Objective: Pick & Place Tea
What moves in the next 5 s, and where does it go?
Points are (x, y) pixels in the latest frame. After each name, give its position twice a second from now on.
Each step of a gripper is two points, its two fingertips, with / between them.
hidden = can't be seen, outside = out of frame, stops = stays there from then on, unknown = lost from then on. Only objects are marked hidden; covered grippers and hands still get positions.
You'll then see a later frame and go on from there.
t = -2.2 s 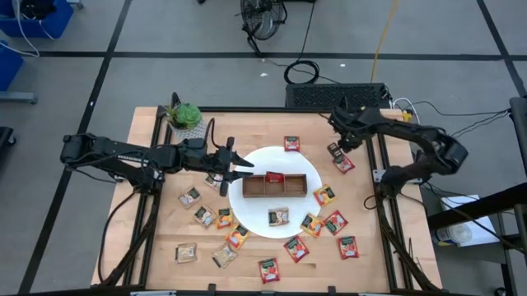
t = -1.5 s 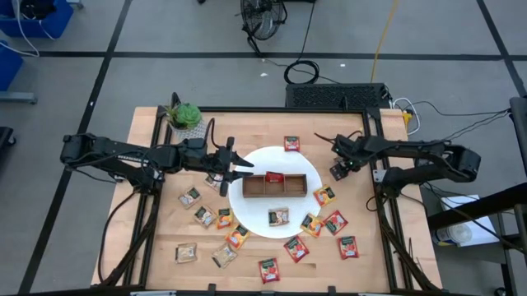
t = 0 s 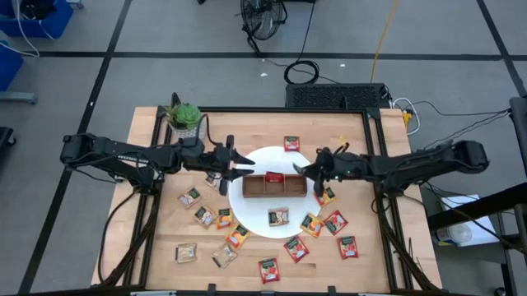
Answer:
red tea bag: (296, 168) (289, 162) (292, 143) (294, 139) (294, 139) (294, 140) (292, 141) (287, 145) (282, 148) (271, 165) (264, 178)
robot's left gripper: (256, 164)/(256, 171) (258, 153)/(259, 160) (277, 142)/(279, 146) (290, 143)/(292, 147) (285, 137)/(288, 140) (286, 138)/(290, 141) (289, 138)/(293, 141) (291, 139)/(292, 139) (279, 144)/(279, 144) (267, 151)/(267, 151) (262, 182)/(262, 182)
robot's right gripper: (299, 171)/(299, 170) (290, 160)/(290, 159) (295, 139)/(296, 138) (295, 136)/(297, 135) (295, 136)/(297, 135) (295, 136)/(296, 135) (295, 136)/(296, 135) (292, 139)/(294, 137) (288, 148)/(290, 146) (283, 164)/(285, 161) (288, 161)/(289, 158)

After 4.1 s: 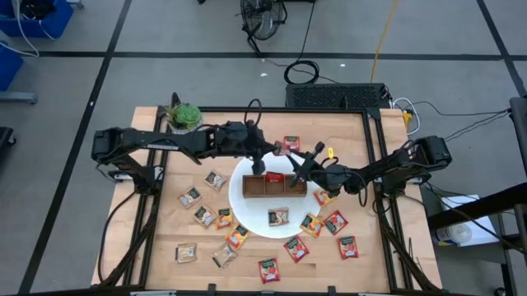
red tea bag: (281, 149) (269, 169) hidden hidden hidden hidden hidden hidden hidden (277, 174) (276, 173)
robot's left gripper: (275, 145)/(275, 145) (264, 162)/(264, 162) (263, 183)/(263, 183) (269, 178)/(269, 178) (270, 182)/(270, 182) (273, 171)/(273, 171) (274, 166)/(273, 170) (273, 175)/(273, 175) (277, 185)/(276, 186) (276, 181)/(274, 186) (274, 177)/(271, 186)
robot's right gripper: (287, 151)/(288, 149) (284, 164)/(286, 162) (289, 161)/(290, 158) (289, 162)/(290, 159) stops

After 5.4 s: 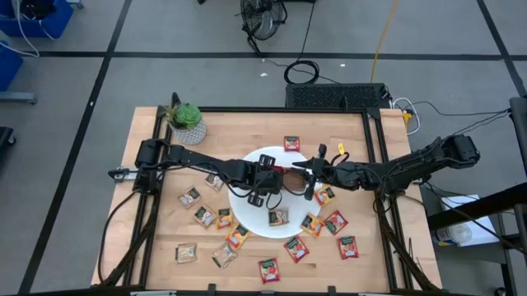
robot's left gripper: (272, 176)/(269, 184) (270, 180)/(270, 181) (268, 170)/(268, 171) (269, 159)/(269, 161) (270, 162)/(269, 164) (272, 164)/(272, 167) (253, 140)/(253, 142) stops
robot's right gripper: (290, 166)/(291, 163) (290, 166)/(291, 163) (290, 166)/(291, 163) (290, 166)/(291, 163) (290, 166)/(291, 163) (291, 165)/(293, 162) (296, 142)/(297, 140) (286, 145)/(291, 137) (285, 151)/(292, 144) (300, 151)/(306, 145) (301, 149)/(304, 145)

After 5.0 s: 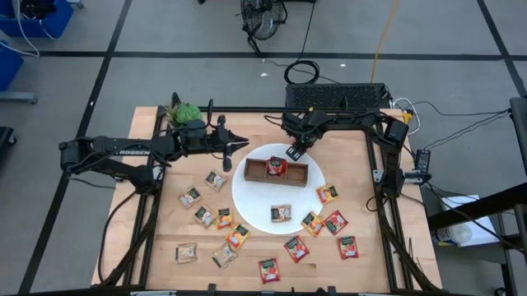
red tea bag: (296, 142) (294, 141) (291, 139) (291, 138) hidden hidden (273, 136) (272, 141) (272, 143) (271, 143) (265, 148)
robot's left gripper: (250, 140)/(250, 143) (250, 140)/(250, 143) (250, 140)/(250, 143) (250, 140)/(250, 143) (250, 140)/(250, 143) (251, 140)/(251, 143) (252, 134)/(252, 136) (267, 135)/(271, 142) (268, 136)/(273, 143) (270, 140)/(273, 142) (262, 141)/(262, 141)
robot's right gripper: (301, 149)/(304, 145) (298, 148)/(298, 147) (290, 145)/(295, 137) (295, 146)/(299, 139) (296, 142)/(296, 142) (289, 126)/(289, 126) (277, 137)/(277, 137) (276, 142)/(276, 142) (275, 144)/(275, 144) (275, 144)/(275, 144) (280, 145)/(282, 143)

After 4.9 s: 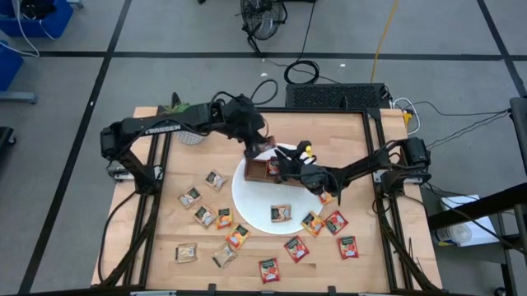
red tea bag: (266, 144) (259, 164) (270, 167) (273, 167) (273, 167) (272, 166) hidden hidden hidden hidden hidden
robot's left gripper: (264, 141)/(264, 141) (268, 166)/(268, 166) (273, 169)/(273, 169) (274, 168)/(274, 168) (275, 158)/(274, 164) (271, 161)/(270, 162) (273, 172)/(273, 172) (272, 174)/(272, 174) (274, 171)/(274, 171) stops
robot's right gripper: (276, 147)/(277, 145) (296, 139)/(299, 136) (309, 140)/(313, 137) stops

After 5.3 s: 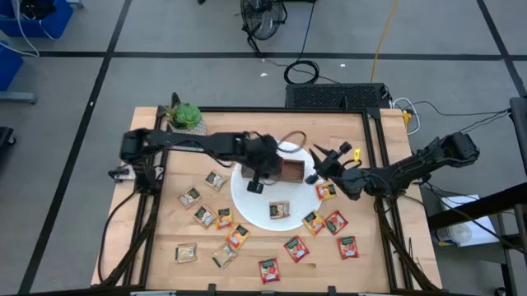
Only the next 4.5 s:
red tea bag: (348, 247) (348, 247) (348, 247) (348, 247) (348, 247) hidden hidden hidden (313, 215) (295, 185)
robot's left gripper: (276, 174)/(276, 174) (257, 152)/(257, 152) (252, 150)/(252, 153) stops
robot's right gripper: (310, 147)/(313, 144) (314, 172)/(317, 168) (310, 194)/(319, 185) (277, 232)/(277, 224) (326, 241)/(332, 238) (346, 255)/(355, 253) (350, 250)/(357, 249) (347, 248)/(348, 248) (311, 213)/(311, 213) (291, 180)/(291, 179)

